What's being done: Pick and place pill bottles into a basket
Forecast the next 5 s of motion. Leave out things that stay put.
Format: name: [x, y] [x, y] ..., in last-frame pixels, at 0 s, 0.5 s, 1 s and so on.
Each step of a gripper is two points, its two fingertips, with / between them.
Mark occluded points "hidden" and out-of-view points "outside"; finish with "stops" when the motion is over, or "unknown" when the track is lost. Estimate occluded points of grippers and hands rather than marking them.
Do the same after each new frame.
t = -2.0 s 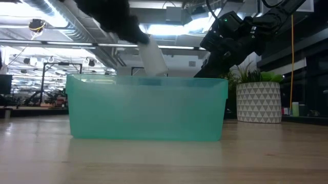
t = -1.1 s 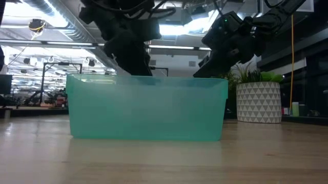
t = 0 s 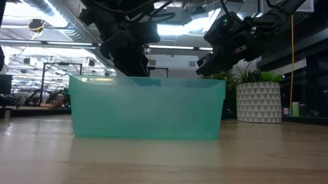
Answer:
robot's left gripper: [152, 89]/[149, 88] [151, 89]/[149, 89] [152, 88]/[150, 89] [156, 66]/[153, 66] [135, 39]/[133, 38] [134, 36]/[134, 36] [129, 36]/[129, 36] [116, 25]/[116, 25] stops
robot's right gripper: [198, 71]/[197, 72] [198, 71]/[197, 72] [198, 71]/[197, 72] [198, 71]/[197, 72] [211, 63]/[211, 63] [243, 46]/[243, 46] [260, 44]/[260, 44] [303, 21]/[303, 21] outside outside outside

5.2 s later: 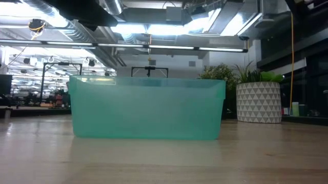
white pill bottle: hidden hidden hidden hidden hidden hidden hidden hidden hidden [324, 59] [294, 55]
robot's right gripper: outside outside outside outside outside outside outside outside outside outside [307, 20]/[265, 32]

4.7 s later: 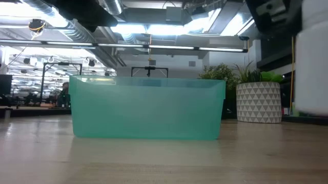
white pill bottle: [324, 59] [274, 52] [225, 45] [199, 51] [173, 61] [173, 83] hidden hidden hidden hidden hidden
robot's left gripper: [116, 24]/[116, 24] [117, 24]/[117, 24] [120, 17]/[119, 17] [122, 20]/[121, 20] stops
robot's right gripper: outside/[314, 22] [280, 7]/[250, 20] [233, 24]/[217, 32] [204, 18]/[194, 25] [174, 43]/[170, 47] [169, 65]/[167, 66] [166, 87]/[164, 86] [167, 88]/[165, 88] [165, 88]/[164, 87] [166, 89]/[165, 88] [168, 90]/[166, 90]

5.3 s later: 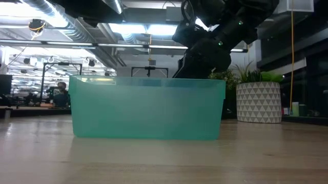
robot's left gripper: [122, 21]/[121, 20] [121, 21]/[121, 20] [121, 21]/[121, 20] [120, 27]/[120, 27] [120, 27]/[120, 27] [118, 26]/[118, 26] [119, 26]/[118, 26] [123, 15]/[123, 15] stops
robot's right gripper: [167, 90]/[166, 90] [166, 89]/[165, 89] [163, 84]/[161, 83] [184, 49]/[180, 51] [219, 46]/[219, 46] [246, 38]/[246, 38] [307, 33]/[307, 33] outside outside outside outside

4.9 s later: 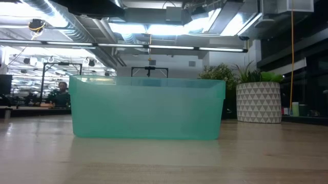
white pill bottle: hidden hidden hidden hidden hidden hidden [298, 33] [244, 33] [199, 46] [185, 81] hidden
robot's left gripper: [124, 14]/[123, 13] [124, 14]/[123, 13] [123, 14]/[123, 14] [123, 14]/[123, 14] [123, 14]/[123, 14] [123, 14]/[123, 14] [123, 14]/[123, 14] [123, 14]/[123, 14] [123, 14]/[123, 14] [122, 19]/[122, 18] [121, 20]/[121, 20]
robot's right gripper: outside outside outside outside outside outside outside [243, 10]/[236, 22] [197, 19]/[192, 29] [183, 66]/[181, 69] [178, 84]/[178, 85]

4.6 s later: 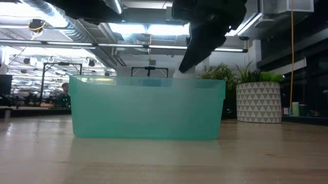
robot's left gripper: [121, 20]/[121, 20] [121, 20]/[121, 20] [120, 22]/[120, 22] [120, 23]/[120, 23] [120, 23]/[120, 23] [120, 23]/[120, 23] [119, 23]/[117, 21] [113, 7]/outside [104, 0]/outside outside outside
robot's right gripper: [182, 69]/[180, 72] [178, 85]/[177, 86] [175, 93]/[174, 92] [177, 95]/[177, 94] [174, 88]/[173, 87] [173, 44]/[170, 45] [168, 56]/[168, 56] [181, 36]/[181, 36] [187, 38]/[187, 38] stops

